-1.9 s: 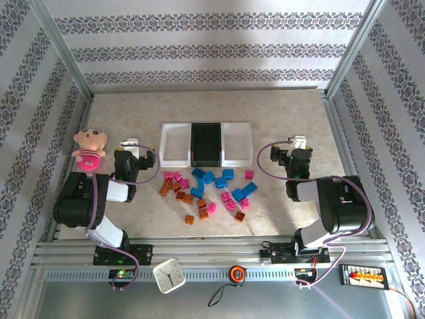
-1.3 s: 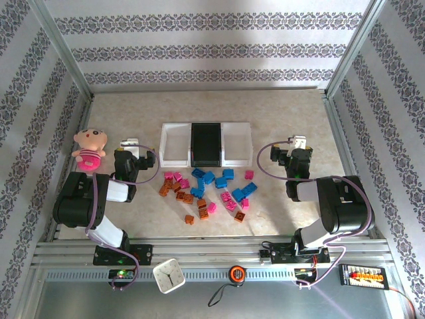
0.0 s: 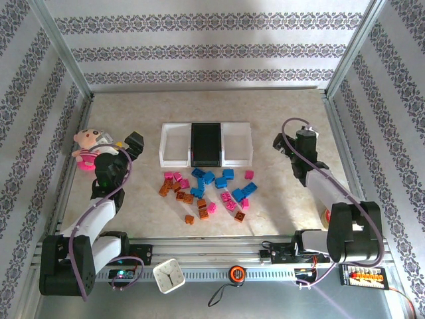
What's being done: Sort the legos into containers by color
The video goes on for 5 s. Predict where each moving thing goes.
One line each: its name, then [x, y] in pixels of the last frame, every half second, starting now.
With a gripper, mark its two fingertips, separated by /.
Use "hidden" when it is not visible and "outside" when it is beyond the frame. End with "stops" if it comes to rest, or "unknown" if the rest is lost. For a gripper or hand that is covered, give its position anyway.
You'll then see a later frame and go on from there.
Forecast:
pink lego brick: [249, 175] [249, 175] [249, 175] [249, 175] [249, 175] [249, 175] [249, 175] [249, 175] hidden hidden [238, 146]
robot's left gripper: [121, 142]/[136, 132] [131, 143]/[143, 136] [136, 147]/[146, 141] [139, 150]/[148, 143] [142, 152]/[151, 145] [143, 153]/[151, 146] [143, 154]/[151, 147] [144, 158]/[151, 151] [140, 157]/[147, 150] [141, 164]/[150, 155] [143, 175]/[155, 167]
robot's right gripper: [281, 139]/[300, 149] [250, 146]/[264, 149] [242, 145]/[254, 147] [238, 143]/[247, 145] [246, 146]/[248, 146] [251, 144]/[255, 144] [248, 142]/[265, 145] [244, 171]/[259, 174] [245, 171]/[251, 172] [237, 141]/[243, 141] [234, 138]/[250, 140]

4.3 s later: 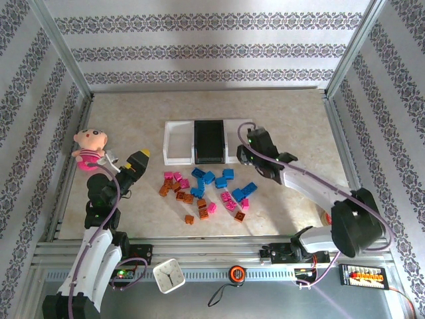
orange lego brick: [164, 191] [164, 191] hidden hidden hidden hidden hidden hidden hidden [176, 141] [176, 141]
robot's left gripper: [141, 159]/[148, 151] [140, 169]/[152, 160] [156, 190]/[171, 185] [156, 189]/[168, 187] [162, 188]/[168, 187] [160, 193]/[172, 191] [161, 194]/[169, 193] [169, 179]/[172, 179] [173, 140]/[177, 139] [172, 129]/[186, 127] [157, 157]/[178, 153]
robot's right gripper: [241, 151]/[247, 151] [234, 139]/[249, 141] [238, 146]/[253, 148] [240, 150]/[255, 153] [241, 150]/[256, 152] [241, 152]/[256, 154] [242, 152]/[257, 154] [244, 154]/[259, 156] [245, 165]/[261, 168] [237, 195]/[252, 192] [238, 222]/[253, 217]

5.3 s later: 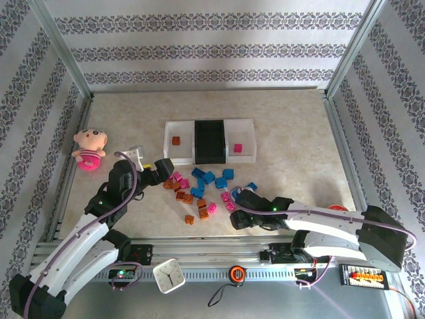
orange lego brick: [189, 219] [189, 219] [189, 219] [189, 219] hidden hidden hidden hidden hidden [183, 138] [188, 136]
robot's left gripper: [152, 166]/[171, 161] [150, 170]/[169, 165] [151, 171]/[170, 167] [150, 179]/[168, 175] [168, 197]/[184, 198] [183, 213]/[197, 219] [185, 215]/[197, 220] [186, 210]/[193, 213] [175, 142]/[181, 141] [179, 133]/[189, 132] [164, 134]/[182, 131]
robot's right gripper: [235, 220]/[250, 214] [234, 219]/[243, 215] [211, 189]/[217, 186] [174, 145]/[180, 143] [178, 147]/[193, 143] [202, 155]/[217, 152] [211, 155]/[226, 153] [220, 156]/[235, 155] [226, 165]/[241, 164] [221, 188]/[235, 183] [207, 215]/[221, 207]

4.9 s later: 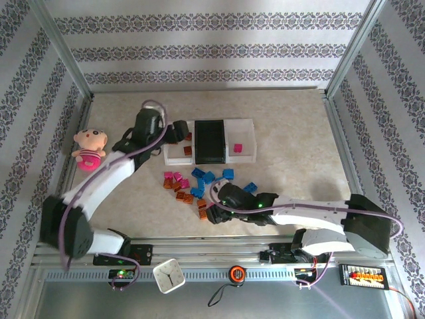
orange lego brick: [203, 214] hidden hidden hidden hidden hidden [176, 144] stops
robot's left gripper: [169, 129]/[185, 127] [146, 163]/[166, 159] [141, 167]/[161, 163] [140, 168]/[161, 164] [139, 172]/[159, 167] [143, 178]/[162, 174] [157, 190]/[169, 188] [162, 185]/[171, 184] [158, 183]/[163, 182] [157, 182]/[170, 179] [162, 184]/[171, 182]
robot's right gripper: [209, 212]/[223, 204] [200, 223]/[213, 214] [198, 220]/[209, 213] [203, 217]/[208, 213] [183, 159]/[188, 157] [172, 144]/[184, 141] [181, 148]/[196, 145] [190, 154]/[205, 152] [195, 153]/[210, 150] [202, 153]/[217, 151] [206, 152]/[221, 150]

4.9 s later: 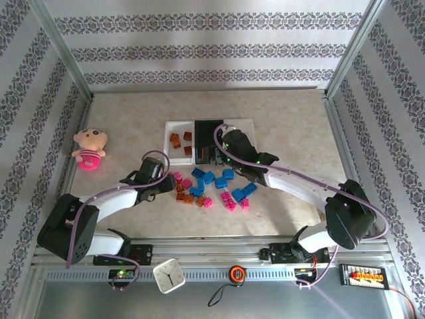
robot's left gripper: [162, 184]/[172, 182] [162, 183]/[168, 182] [179, 139]/[185, 138] [179, 134]/[193, 132] [168, 151]/[185, 148] [156, 169]/[174, 165] [153, 170]/[171, 166] [154, 175]/[172, 171] [159, 183]/[175, 180] [163, 178]/[174, 176] [161, 175]/[172, 173]
robot's right gripper: [206, 151]/[221, 149] [212, 153]/[227, 151] [223, 165]/[238, 164] [233, 183]/[248, 182] [235, 197]/[249, 194] [241, 205]/[250, 203] [242, 190]/[246, 190] [232, 141]/[236, 140] [227, 138]/[240, 138] [228, 151]/[241, 150] [229, 149]/[242, 149]

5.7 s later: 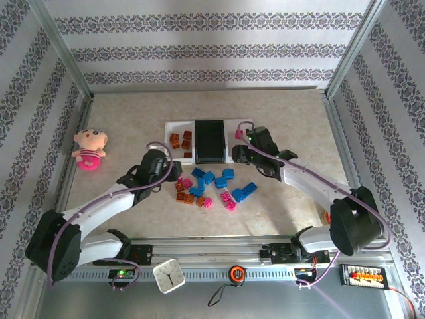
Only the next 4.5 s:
blue lego brick: [221, 182] [221, 182] [221, 182] [221, 182] hidden hidden hidden [236, 141] stops
robot's left gripper: [172, 166]/[179, 166] [231, 138]/[237, 138] [233, 131]/[247, 131] [185, 155]/[205, 157] [158, 171]/[178, 171] [157, 174]/[177, 174] [157, 176]/[177, 176] [157, 176]/[176, 176] [156, 179]/[176, 179] [157, 180]/[176, 179]
robot's right gripper: [236, 152]/[249, 153] [251, 174]/[264, 175] [249, 185]/[263, 185] [223, 189]/[238, 185] [215, 183]/[229, 181] [218, 180]/[225, 179] [237, 137]/[244, 137] [230, 134]/[245, 135] [225, 172]/[242, 170] [220, 172]/[237, 172]

